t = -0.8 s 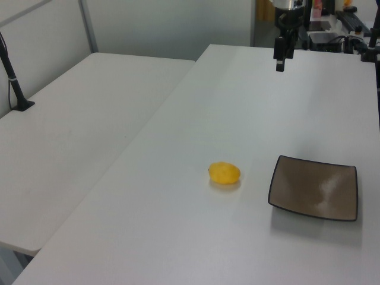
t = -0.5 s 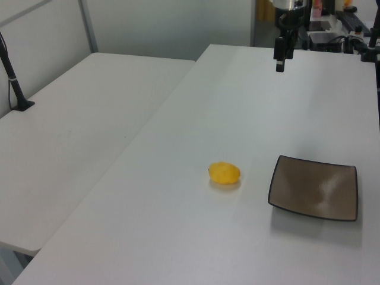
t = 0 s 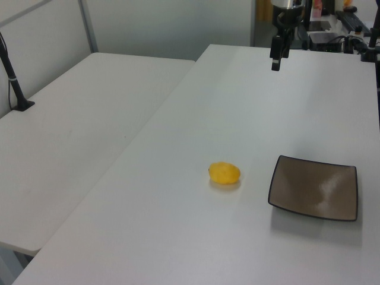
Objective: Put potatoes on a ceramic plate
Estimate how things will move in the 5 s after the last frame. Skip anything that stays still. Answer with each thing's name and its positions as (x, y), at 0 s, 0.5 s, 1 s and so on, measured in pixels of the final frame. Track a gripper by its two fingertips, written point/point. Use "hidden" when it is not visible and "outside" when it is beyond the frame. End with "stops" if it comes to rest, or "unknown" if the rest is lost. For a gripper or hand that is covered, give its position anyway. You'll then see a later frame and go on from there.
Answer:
yellow potato: (224, 173) (224, 173) (224, 173) (224, 173) (224, 173) (224, 173) (224, 173) (224, 173) (224, 173) (222, 171) (221, 158)
gripper: (285, 59)/(277, 71) (278, 63)/(270, 76) (263, 80)/(256, 93) (253, 98)/(245, 111) (243, 117)/(236, 131) (234, 134)/(227, 149) (232, 150)/(225, 166) (230, 162)/(223, 179) (228, 169)/(222, 187) (225, 173)/(221, 186) (221, 157)/(215, 169)

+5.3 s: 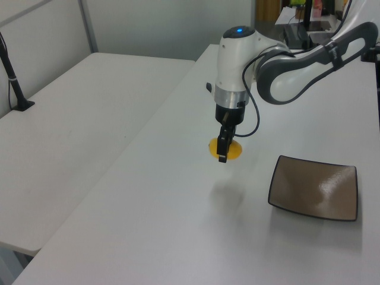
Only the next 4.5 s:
yellow potato: (225, 148) (250, 150) (276, 148) (300, 158) (334, 201) (310, 186) stops
gripper: (228, 149)/(223, 162) (251, 150)/(248, 164) (279, 145)/(280, 160) (294, 150)/(298, 166) (294, 148)/(299, 168) (293, 143)/(298, 164) (299, 112)/(301, 133) (294, 61)/(287, 74) (297, 54)/(287, 66) (295, 60)/(284, 71)

